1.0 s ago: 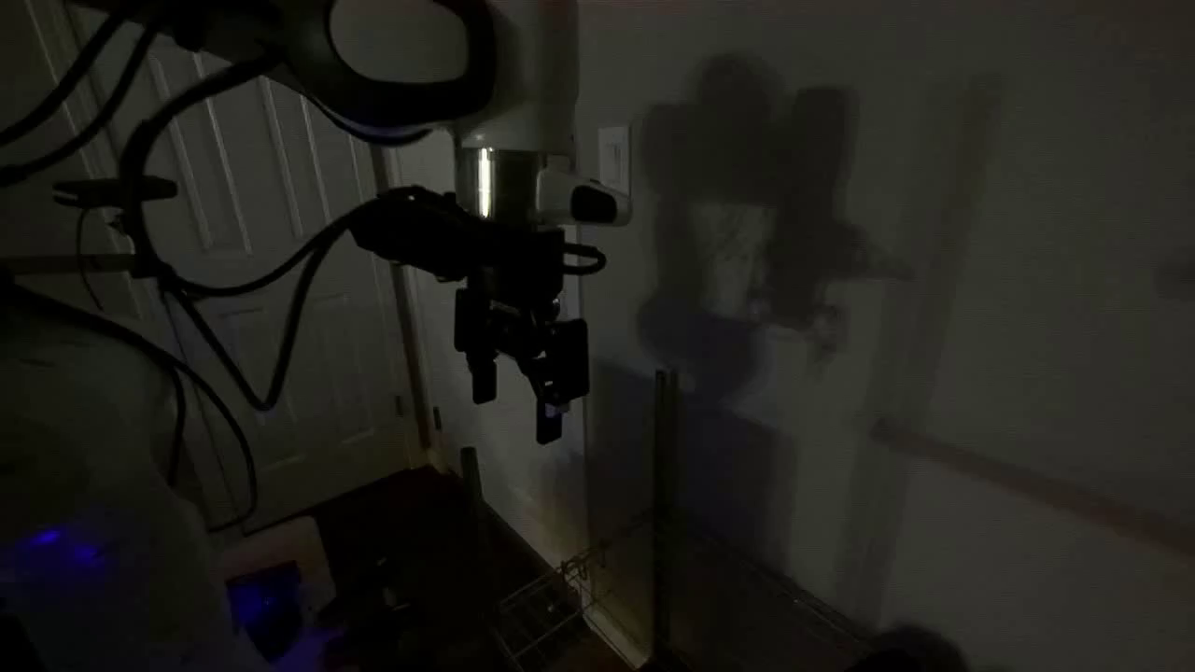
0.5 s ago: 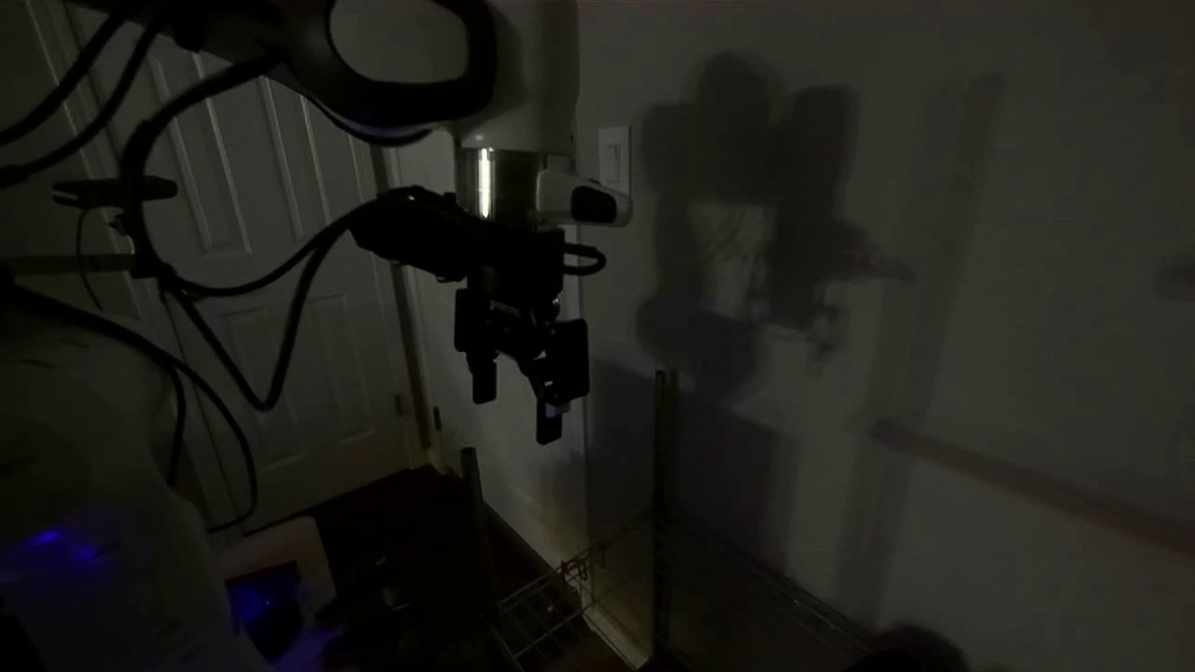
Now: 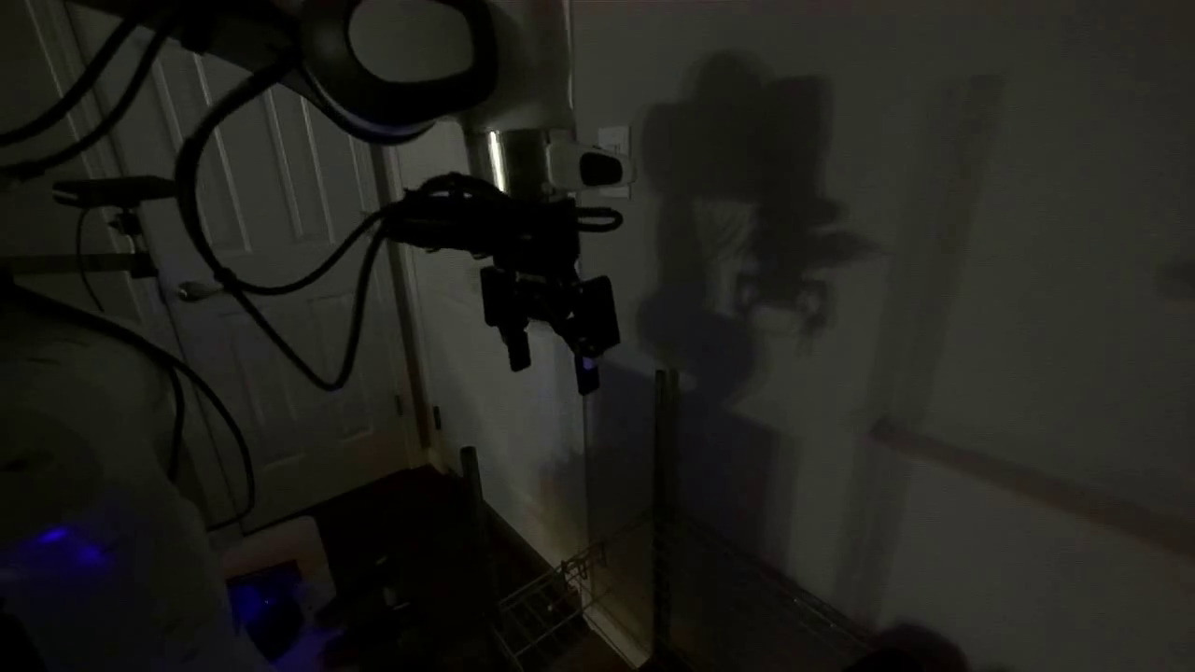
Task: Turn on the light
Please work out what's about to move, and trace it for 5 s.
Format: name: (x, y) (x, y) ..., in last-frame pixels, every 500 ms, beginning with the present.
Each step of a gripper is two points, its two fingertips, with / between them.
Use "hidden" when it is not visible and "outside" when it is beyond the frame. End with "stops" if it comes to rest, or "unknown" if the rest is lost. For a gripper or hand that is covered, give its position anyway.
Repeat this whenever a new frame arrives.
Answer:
gripper: (584, 393)/(524, 372) (585, 311)/(524, 316) (534, 273)/(477, 283) (537, 275)/(479, 284) (537, 274)/(479, 283) (540, 245)/(487, 257) (552, 221)/(508, 229) (588, 194)/(555, 197) (600, 175)/(586, 176) (604, 168)/(604, 168) (614, 160)/(614, 160)

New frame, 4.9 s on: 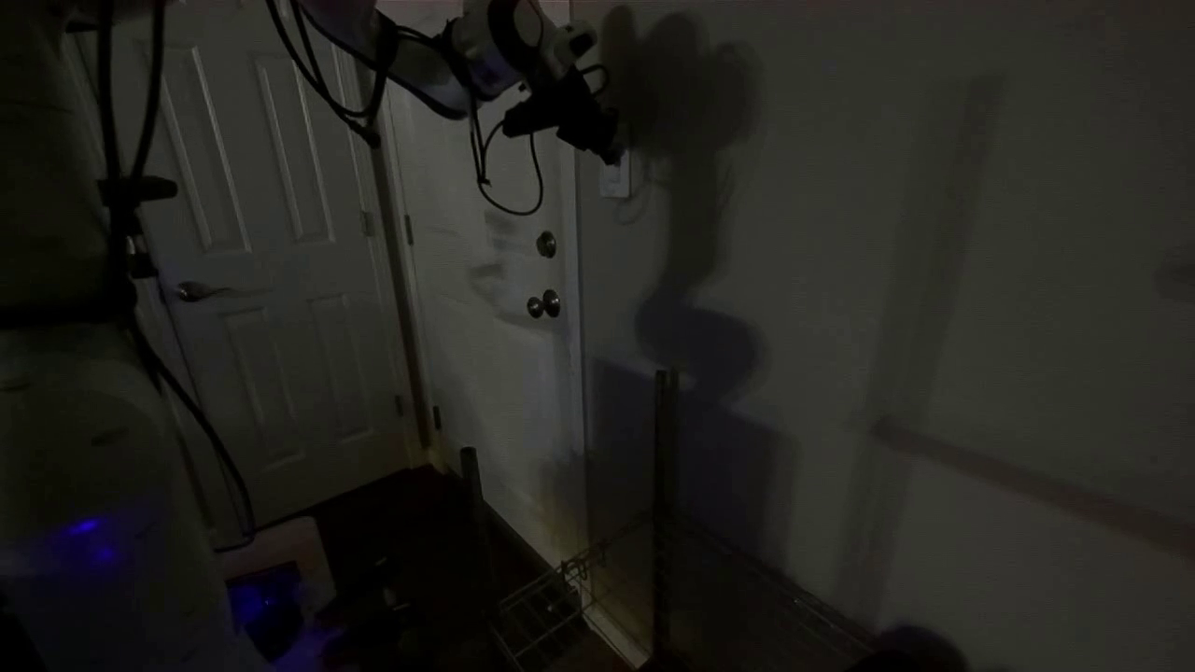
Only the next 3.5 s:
gripper: (612, 161)/(612, 162) (615, 160)/(614, 160) (611, 172)/(610, 172) (602, 170)/(601, 170) (587, 153)/(587, 153) (594, 157)/(594, 157) (610, 154)/(609, 154) (610, 154)/(610, 154)

